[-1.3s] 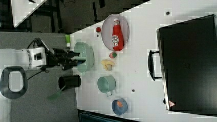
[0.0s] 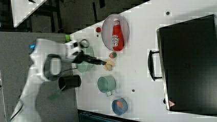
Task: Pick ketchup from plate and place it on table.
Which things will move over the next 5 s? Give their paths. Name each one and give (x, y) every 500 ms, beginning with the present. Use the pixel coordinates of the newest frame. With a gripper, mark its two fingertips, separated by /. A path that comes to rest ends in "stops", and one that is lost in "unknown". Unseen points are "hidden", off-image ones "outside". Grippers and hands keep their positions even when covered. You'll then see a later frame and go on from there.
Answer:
red ketchup bottle: (117, 36) (117, 36) (117, 36) (117, 36) (116, 36) (115, 34) (114, 36) (103, 35) (94, 35) (104, 49) (114, 57)
black robot gripper: (106, 63)/(101, 62) (110, 55)/(105, 54) (115, 47)/(109, 46) (121, 42)/(113, 42) (125, 42)/(115, 43) (123, 41)/(116, 41) (122, 43)/(116, 43) (111, 43)/(105, 43) (103, 46)/(96, 46) (111, 60)/(106, 59) (120, 68)/(114, 67)

